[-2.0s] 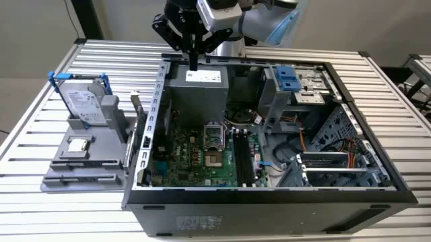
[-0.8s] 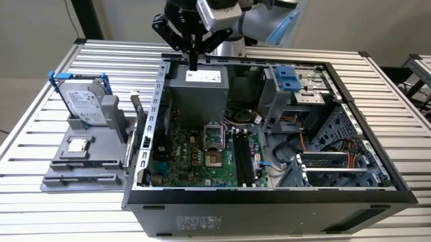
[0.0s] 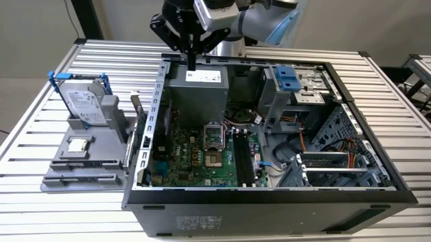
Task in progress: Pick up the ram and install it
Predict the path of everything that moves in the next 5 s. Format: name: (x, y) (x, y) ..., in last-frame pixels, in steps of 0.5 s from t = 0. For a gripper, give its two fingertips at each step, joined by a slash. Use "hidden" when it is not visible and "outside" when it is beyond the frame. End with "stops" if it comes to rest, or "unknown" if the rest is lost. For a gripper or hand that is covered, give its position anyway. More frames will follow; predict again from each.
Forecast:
gripper: (193, 67)/(193, 67) (190, 67)/(190, 67) (185, 67)/(185, 67) (181, 67)/(181, 67) (178, 67)/(178, 67) (175, 67)/(175, 67) (171, 66)/(171, 66) (165, 66)/(165, 66) (160, 66)/(160, 66) (155, 66)/(155, 66) (149, 66)/(149, 66)

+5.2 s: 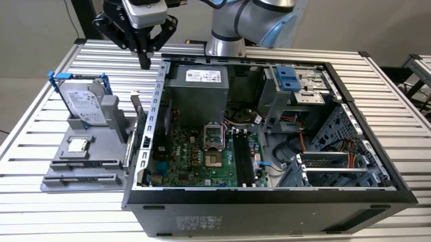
gripper: (147, 66)/(147, 66) (140, 66)/(140, 66) (133, 65)/(133, 65) (125, 65)/(125, 65) (116, 65)/(116, 65) (109, 65)/(109, 65) (103, 64)/(103, 64) (100, 64)/(100, 64) (95, 64)/(95, 64) (90, 64)/(90, 64) (84, 64)/(84, 64)

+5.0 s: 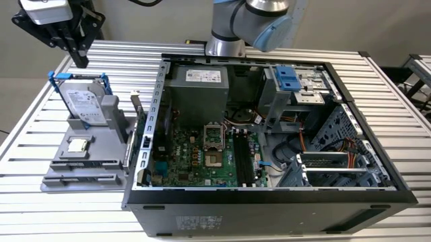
gripper: (84, 64)/(84, 64) (78, 63)/(78, 63) (73, 63)/(73, 63) (68, 63)/(68, 63) (64, 63)/(64, 63) (61, 63)/(61, 63) (61, 63)/(61, 63) (60, 64)/(60, 64) (58, 67)/(58, 67) stops

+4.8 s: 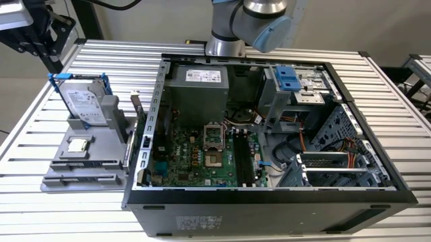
gripper: (57, 69)/(57, 69) (56, 71)/(56, 71) (55, 73)/(55, 73) (54, 75)/(54, 75) (53, 77)/(53, 77) (51, 80)/(51, 80) (49, 83)/(49, 83) (47, 87)/(47, 87) (45, 90)/(45, 90) (44, 93)/(44, 93) (42, 96)/(42, 96)

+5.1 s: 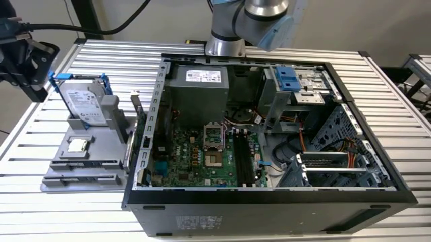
gripper: (41, 97)/(41, 97) (39, 101)/(39, 101) (37, 104)/(37, 104) (34, 109)/(34, 109) (32, 112)/(32, 112) stops

